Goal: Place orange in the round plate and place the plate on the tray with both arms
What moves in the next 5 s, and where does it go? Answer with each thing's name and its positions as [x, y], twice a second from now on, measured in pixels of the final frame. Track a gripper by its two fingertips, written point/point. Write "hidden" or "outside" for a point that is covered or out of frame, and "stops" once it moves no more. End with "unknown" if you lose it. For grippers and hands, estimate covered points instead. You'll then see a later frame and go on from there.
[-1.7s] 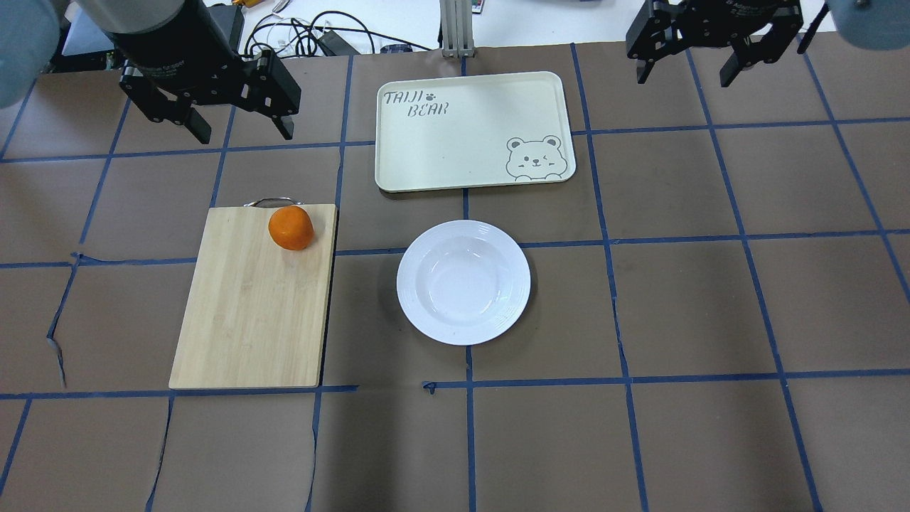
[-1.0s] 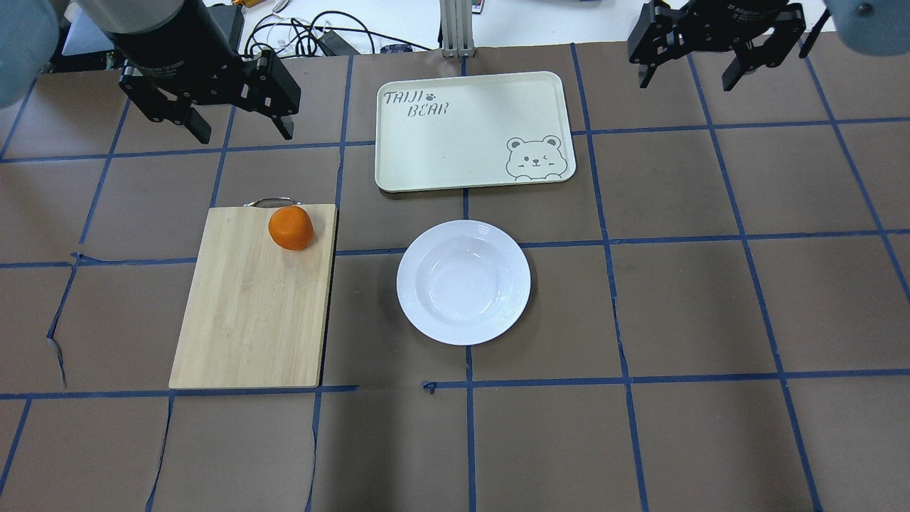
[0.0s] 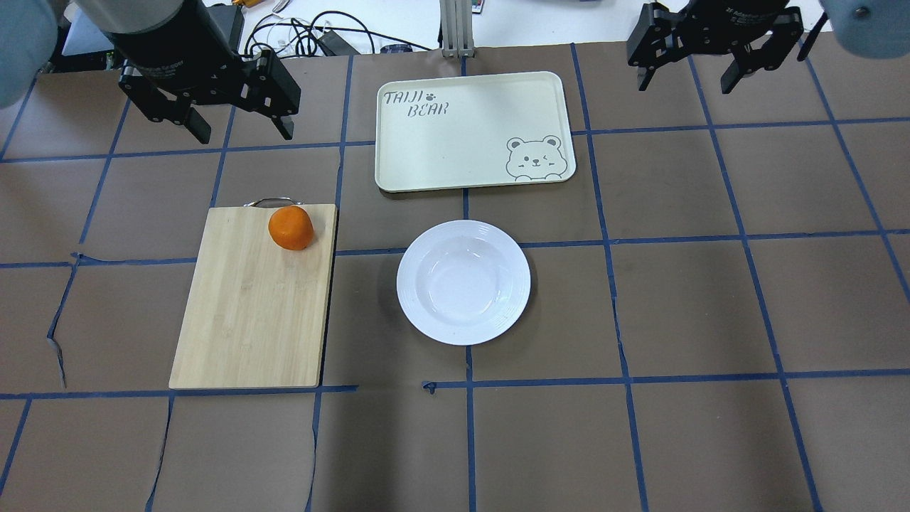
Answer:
orange: [290, 228] [290, 228] [290, 228] [290, 228] [290, 228] [290, 228] [290, 228] [293, 228] [295, 226] [316, 224] [383, 236]
robot's left gripper: [209, 140]/[286, 135] [209, 140]/[286, 136] [209, 140]/[285, 136] [210, 139]/[285, 135] [232, 171]/[296, 169] [247, 206]/[299, 204] [259, 220]/[308, 218] [274, 225]/[320, 221] [279, 233]/[323, 229] [289, 225]/[326, 223] [368, 241]/[408, 237]

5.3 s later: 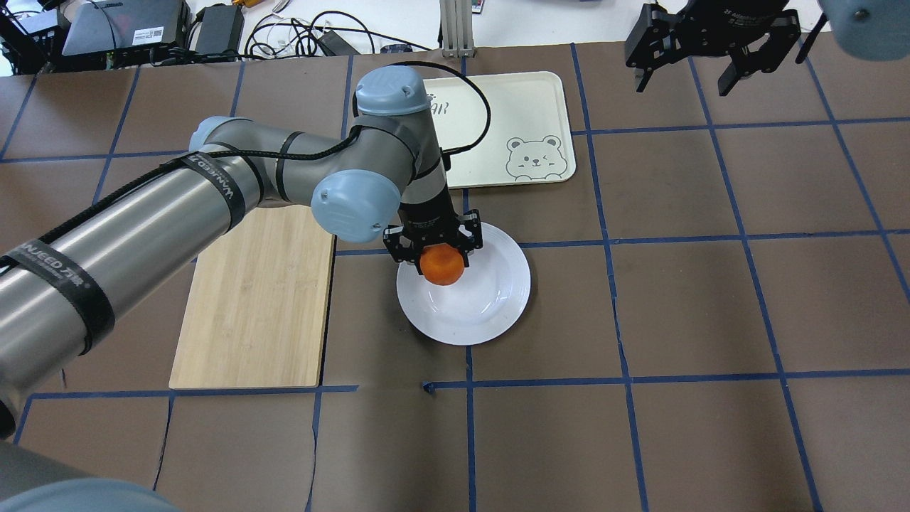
orange: [442, 263] [459, 281] [469, 296] [472, 300] [472, 300] [472, 300] [471, 300] [471, 300] [461, 284] [449, 218] [444, 156]
white round plate: [464, 282] [464, 282] [464, 282] [464, 282] [464, 282] [463, 282] [462, 282] [461, 283] [462, 275] [459, 238] [463, 164]
robot's left gripper: [422, 269]/[463, 262] [441, 284]/[482, 276] [428, 258]/[481, 247] [382, 202]/[444, 188] [335, 151]/[409, 143] [289, 174]/[364, 163] [239, 166]/[314, 151] [223, 161]/[299, 154] stops
robot's right gripper: [642, 86]/[718, 89] [643, 84]/[718, 88] [645, 78]/[721, 82] [618, 95]/[687, 100] [528, 162]/[582, 173] [503, 230]/[549, 239] [499, 250]/[541, 258] [494, 267]/[523, 275] [499, 273]/[508, 276] [497, 254]/[500, 255] [502, 173]/[505, 174]

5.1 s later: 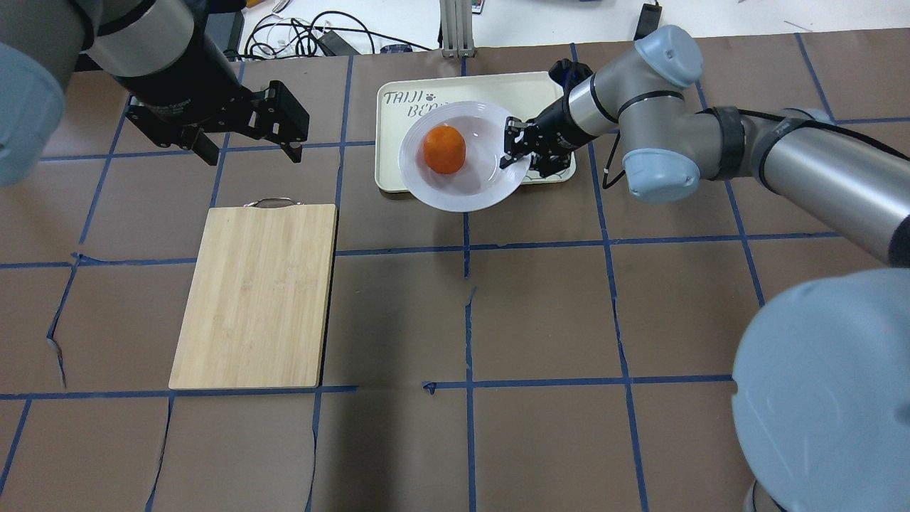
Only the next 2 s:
orange: [444, 149] [458, 106] [451, 112] [460, 113] [466, 114]
white round plate: [464, 156] [481, 113] [476, 116] stops
robot's right gripper: [504, 164]/[506, 166] [518, 118]/[520, 119] [515, 110]/[527, 119] [537, 94]/[577, 110] [592, 87]/[644, 89]

